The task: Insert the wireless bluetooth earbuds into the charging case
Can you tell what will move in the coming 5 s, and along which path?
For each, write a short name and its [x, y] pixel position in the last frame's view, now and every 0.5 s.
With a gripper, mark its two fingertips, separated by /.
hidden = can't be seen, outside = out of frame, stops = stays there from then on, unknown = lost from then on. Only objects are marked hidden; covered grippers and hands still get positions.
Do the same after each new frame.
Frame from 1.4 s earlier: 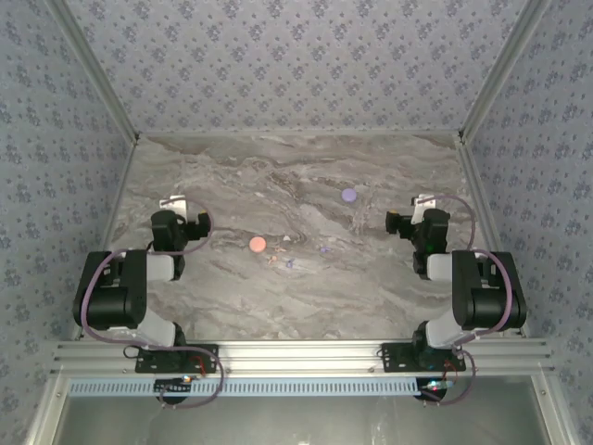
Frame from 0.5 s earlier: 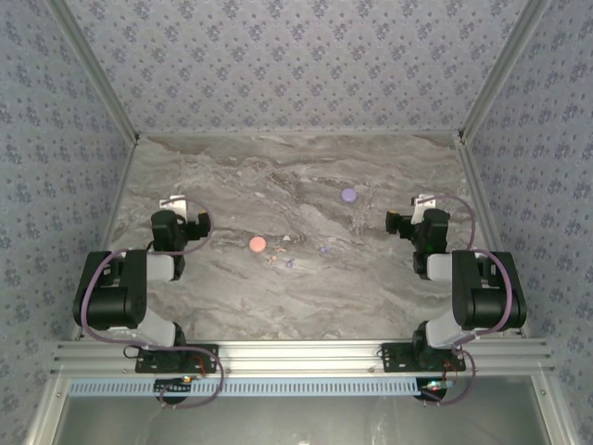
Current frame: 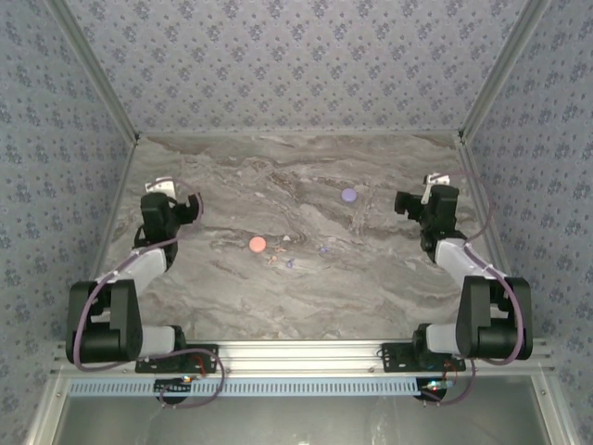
purple charging case: [348, 195] [348, 195] [348, 195] [348, 195] [350, 195] [346, 197] [325, 204] [315, 207] stops
robot's left gripper: [160, 201]/[193, 195] [180, 190]/[211, 183] [194, 202]/[223, 193] [194, 200]/[223, 191] [194, 202]/[223, 192] [195, 204]/[224, 194] [201, 207]/[229, 196] [213, 209]/[240, 200] [245, 203]/[268, 196] [276, 201]/[291, 194] [288, 202]/[298, 197]
robot's right gripper: [404, 194]/[436, 199] [376, 187]/[406, 191] [348, 194]/[371, 196] [341, 192]/[362, 192] [341, 196]/[358, 195] [340, 197]/[354, 196] [317, 203]/[331, 204] [302, 207]/[320, 209] [310, 202]/[329, 206] [319, 200]/[328, 203] [316, 207]/[323, 210]

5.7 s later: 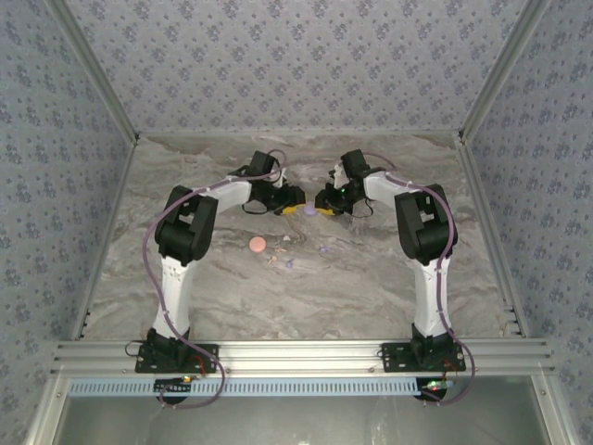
purple charging case: [309, 209] [309, 209] [310, 208] [310, 207] [309, 206] [309, 205] [310, 205] [311, 204] [311, 203] [304, 187] [303, 176]
robot's left gripper: [296, 209]/[306, 204] [302, 209]/[310, 205] [304, 208]/[310, 203] [300, 210]/[308, 205] [301, 207]/[310, 203] [303, 207]/[309, 203] [304, 205]/[310, 201] [307, 206]/[313, 202] [308, 207]/[312, 204] [299, 195]/[302, 193] [298, 170]/[300, 170]
robot's right gripper: [316, 208]/[321, 210] [315, 207]/[320, 209] [317, 206]/[322, 209] [316, 205]/[321, 207] [315, 204]/[320, 206] [314, 203]/[319, 206] [314, 203]/[321, 207] [316, 203]/[320, 205] [318, 204]/[323, 207] [330, 182]/[339, 185] [325, 171]/[333, 171]

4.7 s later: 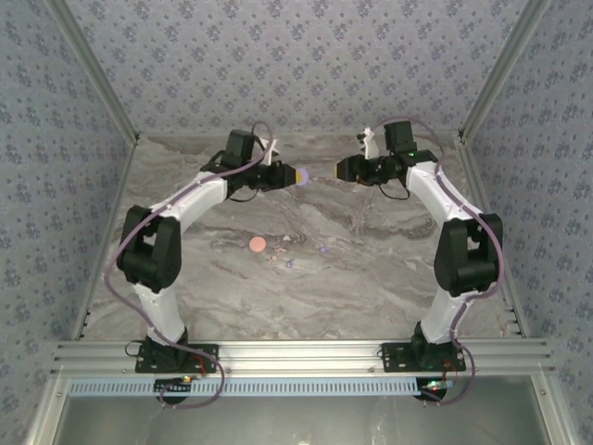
purple charging case: [300, 176] [304, 176] [307, 176] [308, 177] [308, 176] [306, 174] [305, 177] [304, 180] [306, 183] stops
robot's left gripper: [296, 181]/[299, 180] [299, 171]/[301, 172] [303, 180]/[305, 180] [305, 181]/[307, 182] [305, 179]/[308, 181] [306, 177]/[308, 178] [306, 176]/[308, 177] [304, 181]/[305, 185] [306, 184]/[308, 188] [306, 187]/[307, 192] [308, 191]/[309, 195]
robot's right gripper: [334, 174]/[343, 176] [318, 171]/[324, 170] [312, 173]/[317, 171] [311, 177]/[314, 176] [310, 175]/[312, 174] [309, 172]/[311, 171] [311, 172]/[319, 169] [310, 184]/[321, 177] [311, 185]/[322, 179] [313, 183]/[325, 177] [316, 179]/[329, 173]

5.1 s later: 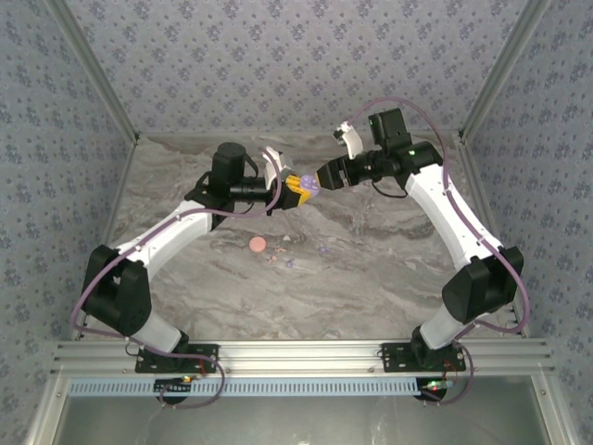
purple charging case: [309, 186] [301, 192] [296, 193] [294, 193] stops
robot's left gripper: [307, 190]/[308, 194] [299, 191]/[301, 195] [294, 195]/[296, 199] [291, 196]/[294, 199] stops
robot's right gripper: [317, 178]/[331, 172] [329, 191]/[344, 188] [327, 223]/[338, 220] [323, 245]/[328, 243] [324, 258]/[327, 257] [321, 256]/[325, 255] [317, 246]/[321, 245] [314, 237]/[321, 235] [316, 238]/[328, 233] [314, 240]/[325, 235] [315, 242]/[324, 237]

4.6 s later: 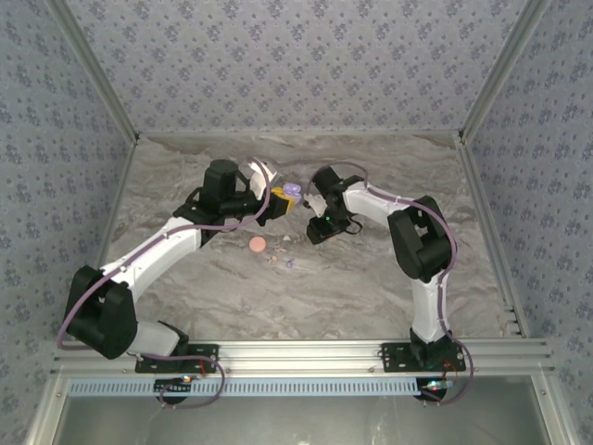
robot's right gripper: [314, 240]/[325, 236] [315, 241]/[324, 237] [321, 238]/[327, 235] [325, 234]/[334, 231] [323, 235]/[332, 232] [319, 239]/[328, 236] [319, 238]/[332, 234] [317, 240]/[332, 237] [319, 241]/[332, 238] [322, 243]/[335, 240] [328, 244]/[339, 241]

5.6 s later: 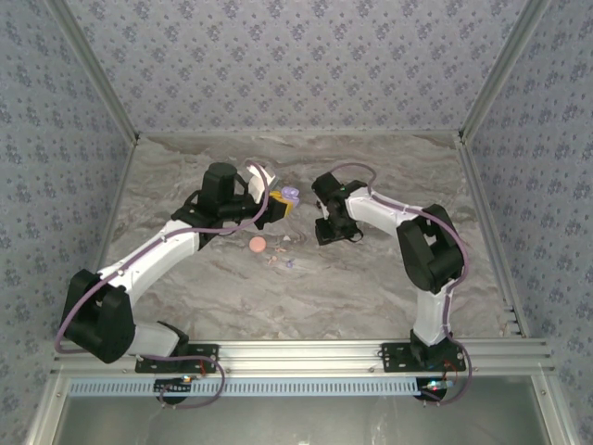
purple charging case: [290, 197] [290, 197] [290, 197] [290, 197] [289, 197] [290, 198] [293, 206] [298, 207] [303, 205] [307, 202] [308, 200]
robot's left gripper: [287, 202]/[290, 205] [287, 202]/[290, 205] [287, 202]/[290, 205] [287, 201]/[290, 204] [286, 201]/[289, 205] [287, 202]/[290, 205] [291, 208]/[294, 210] [296, 210]/[299, 212] [302, 209]/[305, 211] [306, 204]/[309, 206] [308, 203]/[310, 205]
robot's right gripper: [325, 241]/[338, 238] [321, 237]/[332, 235] [323, 236]/[332, 234] [322, 238]/[331, 236] [324, 237]/[330, 236] [326, 236]/[332, 235] [327, 220]/[332, 220] [325, 197]/[330, 198] [319, 184]/[324, 184] [308, 182]/[313, 182] [307, 181]/[312, 180]

